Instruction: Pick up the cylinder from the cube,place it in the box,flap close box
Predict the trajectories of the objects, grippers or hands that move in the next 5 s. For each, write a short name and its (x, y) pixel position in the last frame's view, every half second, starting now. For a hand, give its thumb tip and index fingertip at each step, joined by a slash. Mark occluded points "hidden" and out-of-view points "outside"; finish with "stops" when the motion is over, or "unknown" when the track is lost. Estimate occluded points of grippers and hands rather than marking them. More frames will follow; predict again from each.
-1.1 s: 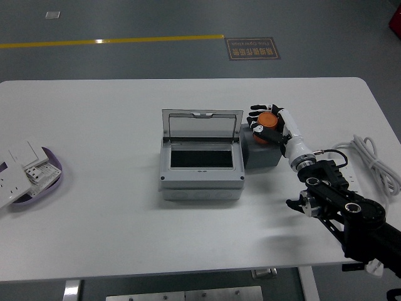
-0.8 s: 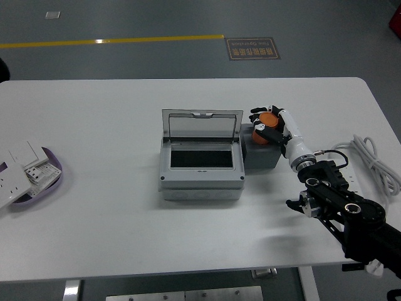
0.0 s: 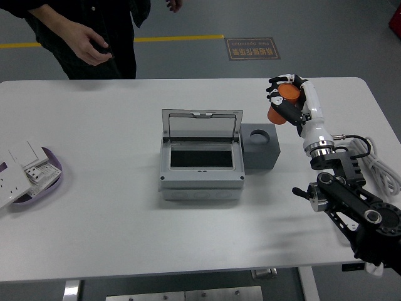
orange cylinder: (283, 104) (187, 140) (198, 149) (200, 152) (195, 157) (195, 163) stops
transparent hinged box lid: (202, 125) (202, 125) (202, 125) (202, 125) (202, 125) (202, 125) (202, 125) (202, 125) (201, 142) (201, 153) (201, 154)
white and black robot hand: (271, 98)/(269, 81) (161, 149)/(154, 133) (182, 156)/(177, 142) (186, 159)/(181, 144) (170, 163)/(172, 145) (164, 140)/(167, 119) (169, 114)/(175, 92) (190, 127)/(194, 108) (191, 145)/(193, 125) (211, 143)/(211, 124) (268, 118)/(261, 97)
human hand on the left: (107, 46)/(112, 56) (148, 92)/(142, 113) (178, 108)/(162, 136) (177, 108)/(162, 137) (176, 108)/(162, 137) (176, 108)/(163, 137) (176, 108)/(163, 137) (176, 108)/(163, 137) (142, 89)/(133, 113) (95, 57)/(93, 80) outside
human hand on the right: (167, 1)/(174, 11) (219, 79)/(227, 91) (227, 110)/(241, 137) (226, 109)/(241, 137) (226, 109)/(242, 137) (226, 109)/(243, 136) (226, 108)/(242, 137) (226, 108)/(242, 137) (212, 102)/(228, 121) (191, 95)/(203, 103) outside

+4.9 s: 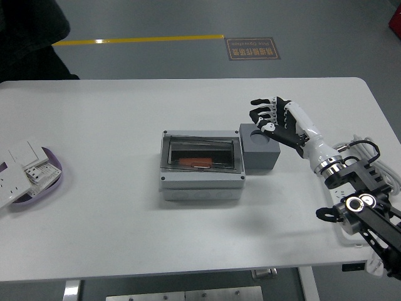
white and black robot hand: (258, 124)/(251, 103) (310, 96)/(302, 73) (314, 94)/(310, 72) (318, 92)/(315, 70) (322, 90)/(320, 67) (322, 92)/(320, 68) (323, 92)/(321, 68) (323, 92)/(322, 69) (323, 94)/(322, 72) (323, 97)/(323, 76) (325, 98)/(325, 78)

